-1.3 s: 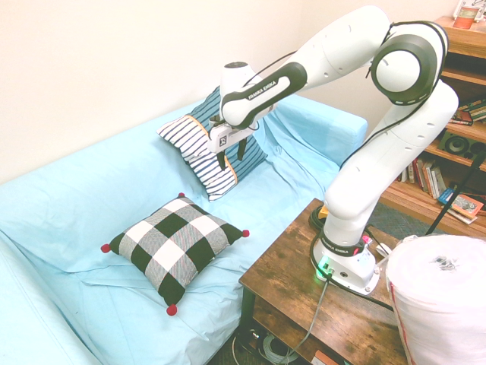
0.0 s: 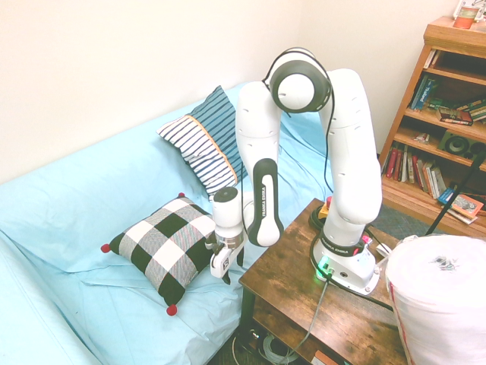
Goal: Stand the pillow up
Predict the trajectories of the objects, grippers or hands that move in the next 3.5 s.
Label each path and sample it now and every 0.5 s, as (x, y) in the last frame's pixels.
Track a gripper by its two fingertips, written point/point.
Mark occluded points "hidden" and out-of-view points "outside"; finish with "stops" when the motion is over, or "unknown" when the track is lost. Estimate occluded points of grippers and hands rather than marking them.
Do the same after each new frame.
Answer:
black and white checkered pillow: (175, 246) (175, 246) (171, 244) (162, 235) (149, 220) (134, 205) (127, 198) (127, 198)
robot gripper: (229, 284)/(241, 267) (215, 280)/(229, 263) (197, 275)/(212, 259) (176, 256)/(193, 241) (150, 229)/(171, 215) (121, 201)/(144, 188) (112, 184)/(134, 173) (112, 181)/(134, 169)

